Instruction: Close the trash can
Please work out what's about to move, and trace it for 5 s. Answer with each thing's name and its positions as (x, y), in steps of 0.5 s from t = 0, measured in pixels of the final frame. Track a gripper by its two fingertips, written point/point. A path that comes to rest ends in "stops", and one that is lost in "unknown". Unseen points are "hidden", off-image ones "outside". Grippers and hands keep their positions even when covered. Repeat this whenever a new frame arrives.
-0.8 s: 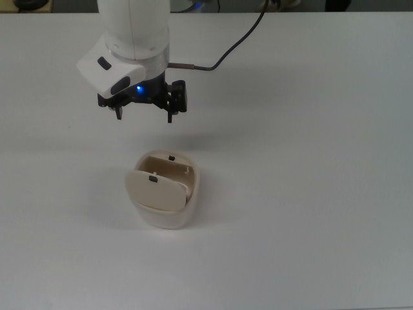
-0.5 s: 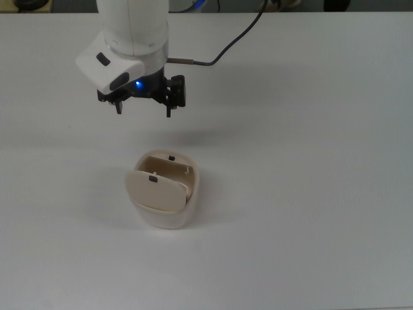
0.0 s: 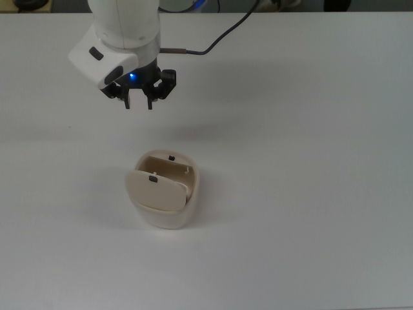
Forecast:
cream trash can lid: (156, 191) (156, 191) (156, 191) (156, 191) (157, 188) (161, 183) (164, 180) stops
gripper: (129, 106)/(152, 107) (141, 107)/(142, 107) (140, 116)/(140, 116) (137, 164)/(138, 164) (155, 189)/(156, 189) (175, 176)/(175, 176) (176, 165)/(177, 165) (169, 161)/(172, 161) (147, 132)/(165, 132) (128, 118)/(166, 118) (125, 112)/(171, 112)

